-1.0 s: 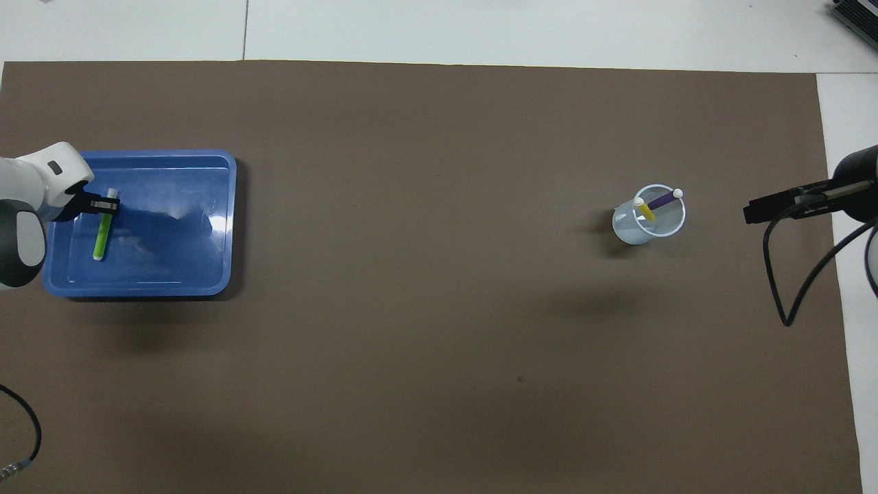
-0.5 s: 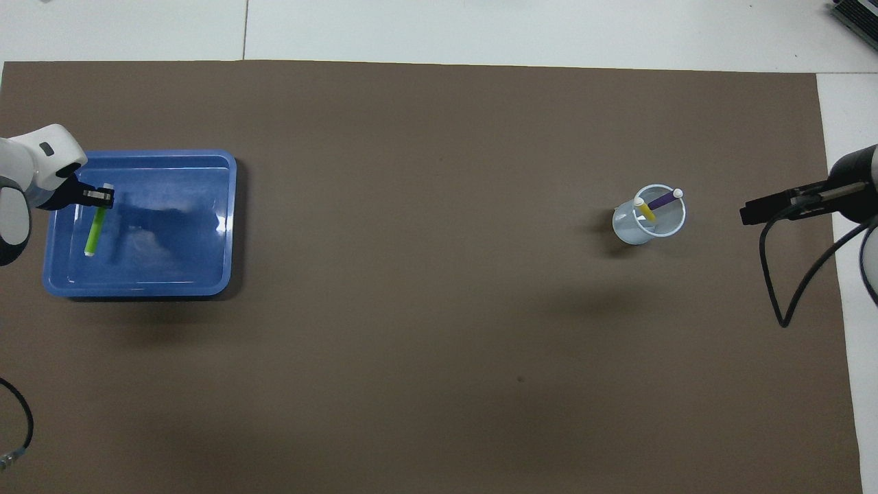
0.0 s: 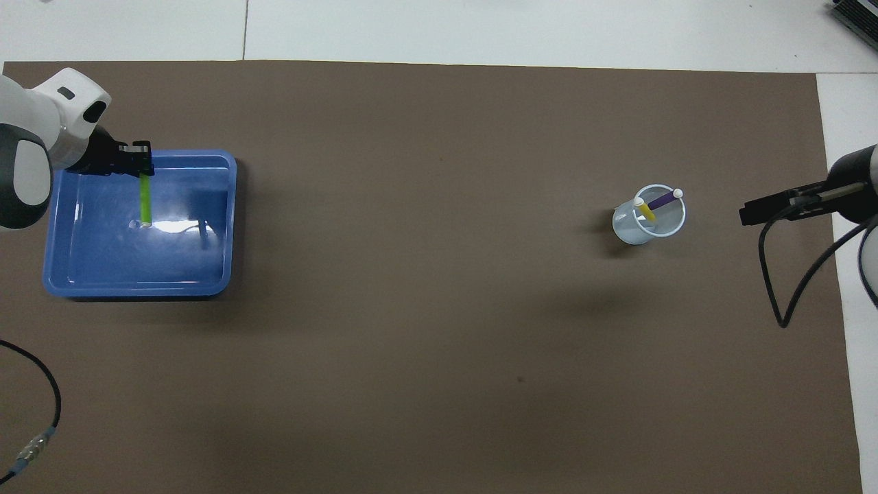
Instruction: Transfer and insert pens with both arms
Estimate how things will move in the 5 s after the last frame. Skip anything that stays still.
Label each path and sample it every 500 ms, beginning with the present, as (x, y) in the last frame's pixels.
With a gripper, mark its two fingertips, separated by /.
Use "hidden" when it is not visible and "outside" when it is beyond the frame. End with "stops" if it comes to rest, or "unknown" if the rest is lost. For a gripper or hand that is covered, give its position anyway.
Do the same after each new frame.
green pen: (145, 188) (220, 191) (333, 198) (445, 207) (532, 198) (535, 180) (537, 173) (539, 171) (539, 169) (538, 167) (608, 176)
robot's left gripper: (146, 167)/(137, 169) (199, 167)/(191, 174) (314, 183)/(309, 192) (417, 196)/(416, 207) (501, 191)/(502, 203) (503, 172)/(504, 184) (504, 167)/(506, 179) (507, 165)/(509, 177) (508, 163)/(510, 175) (502, 144)/(511, 196) (466, 138)/(476, 204)
robot's right gripper: (811, 204)/(746, 215) (764, 224)/(711, 228) (683, 205)/(645, 197) (623, 188)/(593, 169) (575, 183)/(541, 167) (572, 177)/(545, 164) (563, 169)/(547, 161) (557, 163)/(549, 159) (556, 160)/(549, 157) (566, 156)/(559, 154) (631, 162)/(621, 162)

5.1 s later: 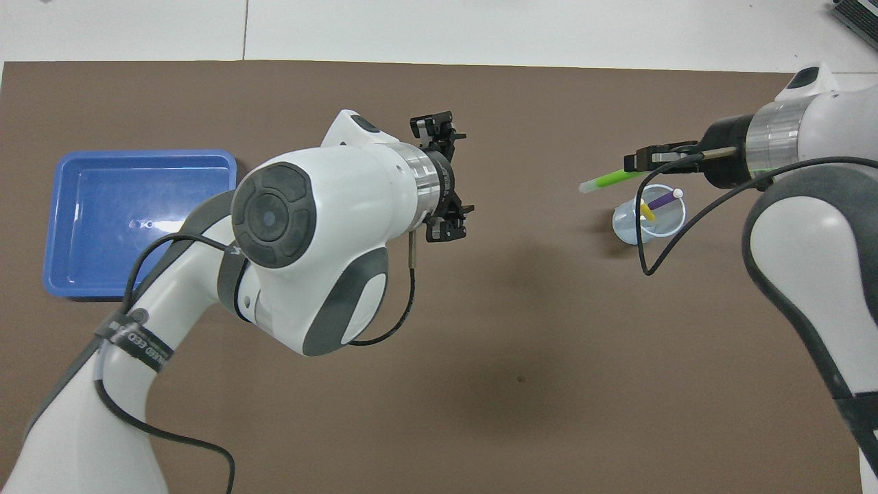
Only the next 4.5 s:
green pen: (617, 177) (674, 187) (671, 197) (658, 206) stops
robot's left gripper: (456, 135)/(465, 201) (326, 117)/(321, 183) (268, 138)/(240, 198) (179, 186)/(121, 220) (171, 212)/(106, 236) (165, 229)/(96, 241) (169, 236)/(98, 238) (169, 239)/(98, 240) (181, 245)/(110, 242) (176, 244)/(104, 240)
robot's right gripper: (641, 163)/(631, 163) (701, 169)/(690, 170) (692, 178)/(681, 179) (680, 185)/(663, 187) (725, 174)/(671, 181) (809, 186)/(746, 190) (825, 213)/(757, 217) (799, 223)/(731, 232) (809, 234)/(739, 244) (811, 250)/(741, 261)

